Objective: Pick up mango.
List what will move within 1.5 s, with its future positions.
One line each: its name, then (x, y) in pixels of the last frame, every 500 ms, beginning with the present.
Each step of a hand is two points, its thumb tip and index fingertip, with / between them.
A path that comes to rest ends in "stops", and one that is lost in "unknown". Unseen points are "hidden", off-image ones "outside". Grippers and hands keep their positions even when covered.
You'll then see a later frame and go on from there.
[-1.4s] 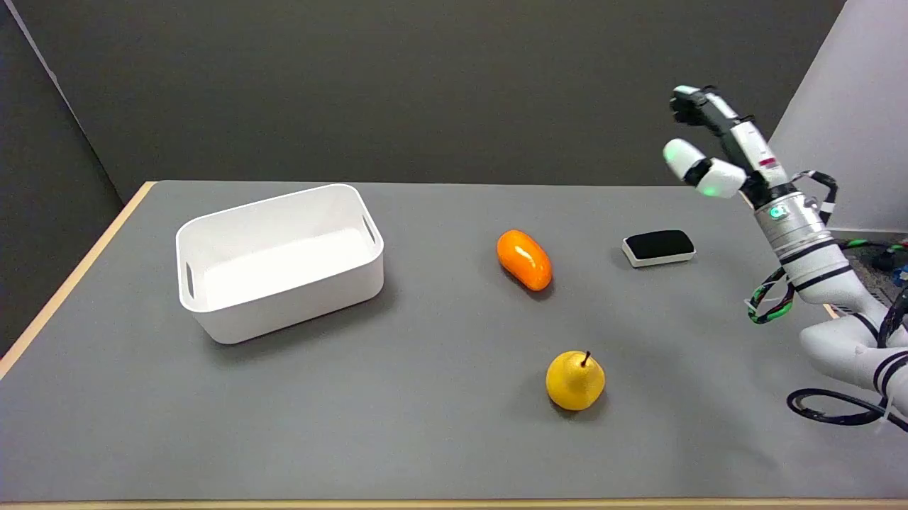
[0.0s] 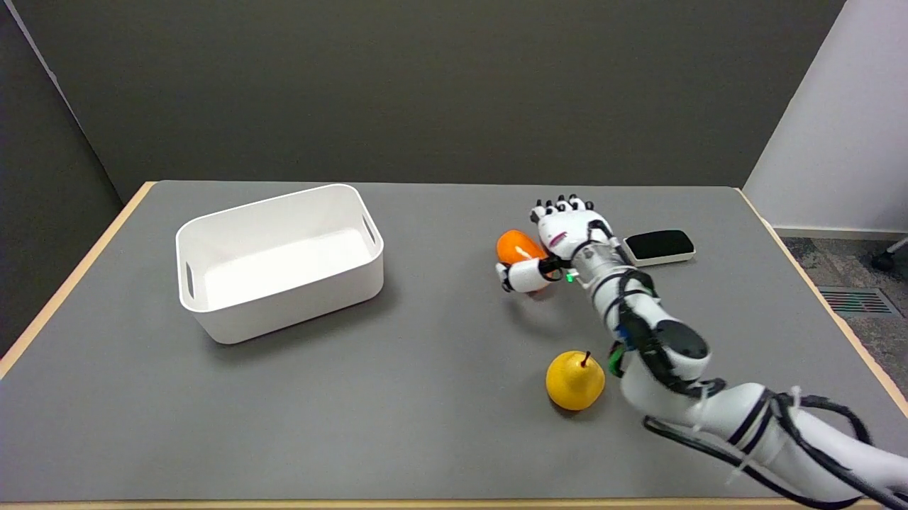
white five-fingered robot hand: (504, 281)/(535, 215) (495, 281)/(535, 217) (487, 281)/(535, 218) (494, 295)/(529, 235)

